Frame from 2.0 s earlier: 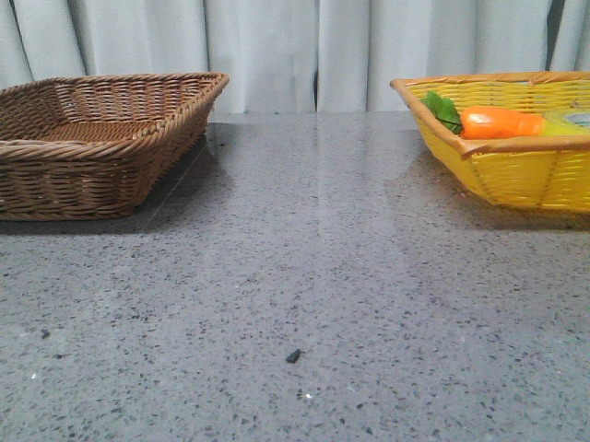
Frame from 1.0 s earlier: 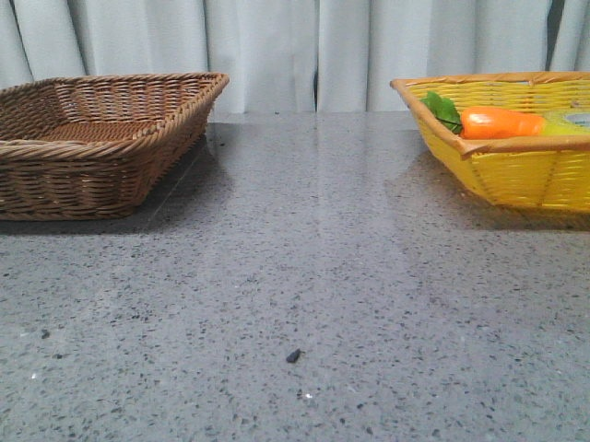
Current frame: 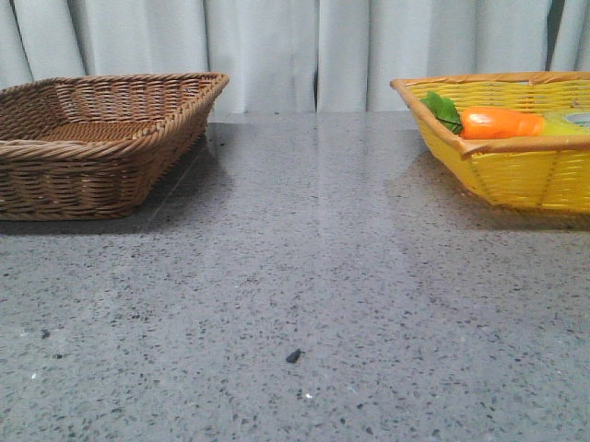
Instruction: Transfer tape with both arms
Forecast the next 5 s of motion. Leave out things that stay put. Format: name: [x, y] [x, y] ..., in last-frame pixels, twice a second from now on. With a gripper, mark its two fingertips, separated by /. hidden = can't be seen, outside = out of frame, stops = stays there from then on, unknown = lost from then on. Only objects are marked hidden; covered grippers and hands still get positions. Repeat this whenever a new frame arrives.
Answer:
yellow tape roll: [586, 139] [586, 139] [586, 139] [586, 139] [586, 139] [586, 139] [580, 57] hidden [314, 147] [315, 151] [315, 153]
right gripper: outside outside outside outside outside [536, 127]/[588, 125] outside outside [251, 95]/[308, 93] outside outside

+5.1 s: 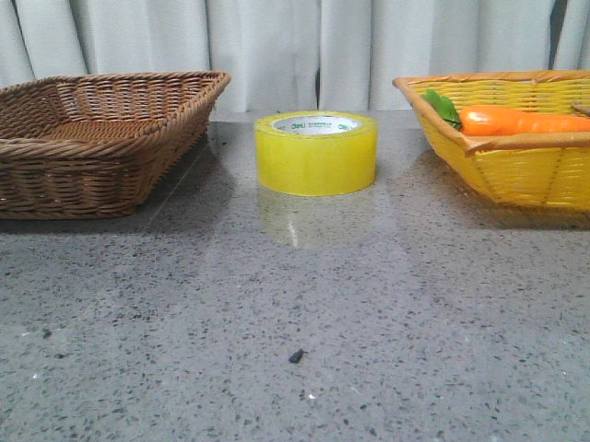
yellow tape roll: [315, 153] [315, 153] [315, 153] hidden hidden [92, 110] [91, 131] stops
left gripper: outside [254, 70]/[303, 57] [257, 138]/[302, 131] outside outside [35, 107]/[69, 105] outside outside outside outside outside

